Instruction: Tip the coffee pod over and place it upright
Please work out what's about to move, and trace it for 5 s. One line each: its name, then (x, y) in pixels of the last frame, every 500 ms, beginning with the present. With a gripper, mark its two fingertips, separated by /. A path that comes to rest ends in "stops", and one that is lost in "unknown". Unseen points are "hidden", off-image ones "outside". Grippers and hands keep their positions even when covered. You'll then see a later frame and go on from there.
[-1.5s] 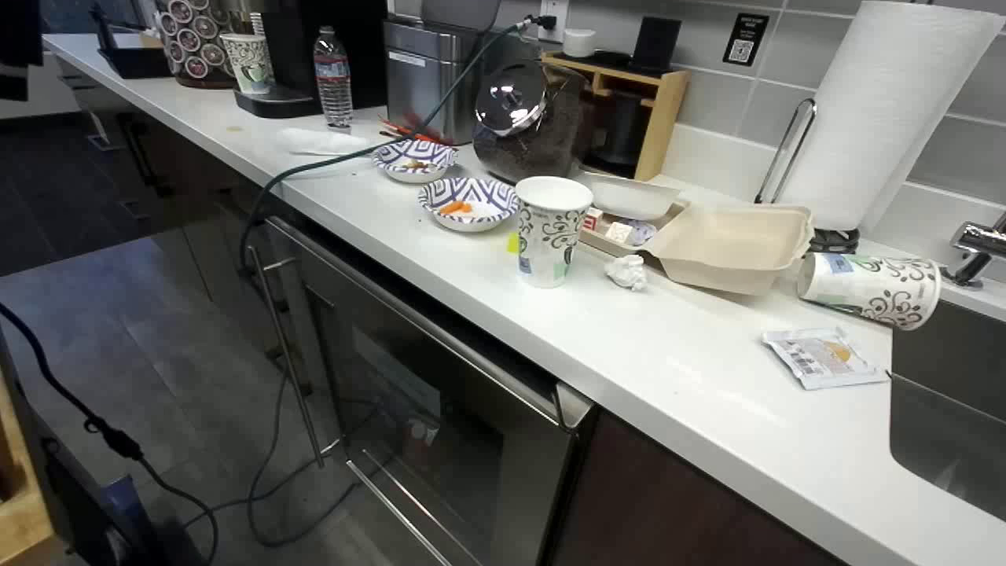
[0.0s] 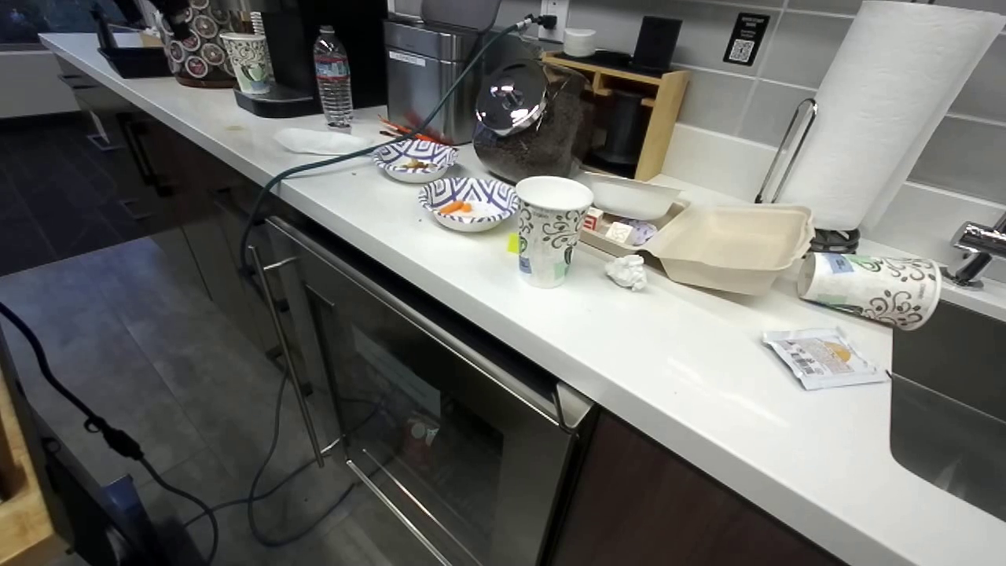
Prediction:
gripper: (184, 40)/(137, 24) (225, 49)/(182, 42) (268, 77)/(230, 73) (318, 98)/(285, 93) (339, 112)/(309, 107) (355, 127)/(328, 122) (355, 134)/(340, 131) (351, 116)/(349, 116) (348, 104)/(341, 103) (353, 112)/(329, 107) (351, 123)/(318, 109)

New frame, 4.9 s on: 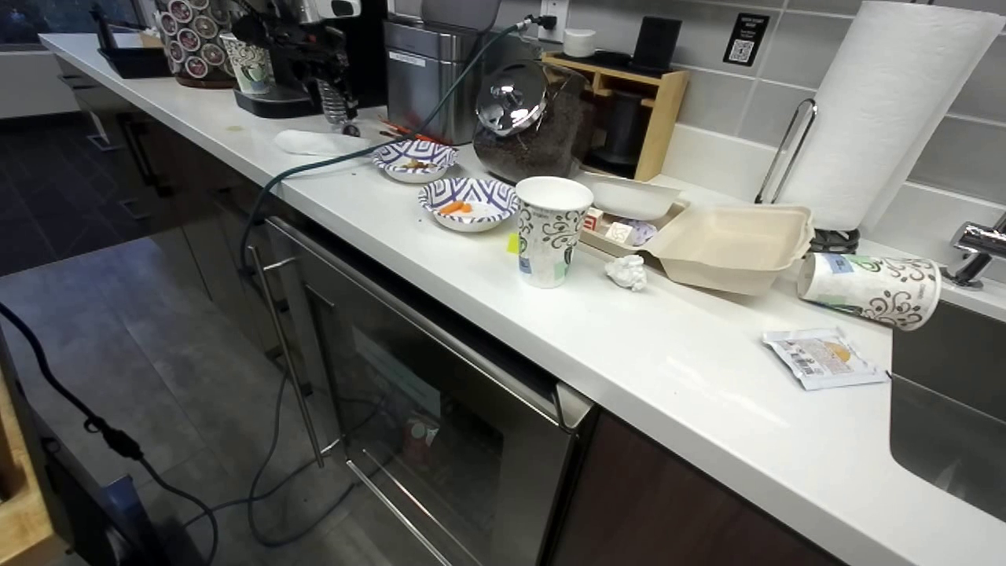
white coffee pod with dark lid: (349, 129) (349, 129) (349, 129) (349, 127) (346, 101) (364, 95) (368, 92) (354, 100) (349, 105) (344, 128) (341, 131)
gripper: (352, 118)/(319, 106) (356, 135)/(328, 119) (358, 133)/(347, 125) (355, 128)/(354, 127) (350, 87)/(348, 87) (347, 87)/(345, 88) (380, 64)/(378, 65) (342, 91)/(340, 92) (343, 92)/(341, 93) (339, 119)/(338, 121) (337, 122)/(327, 133)

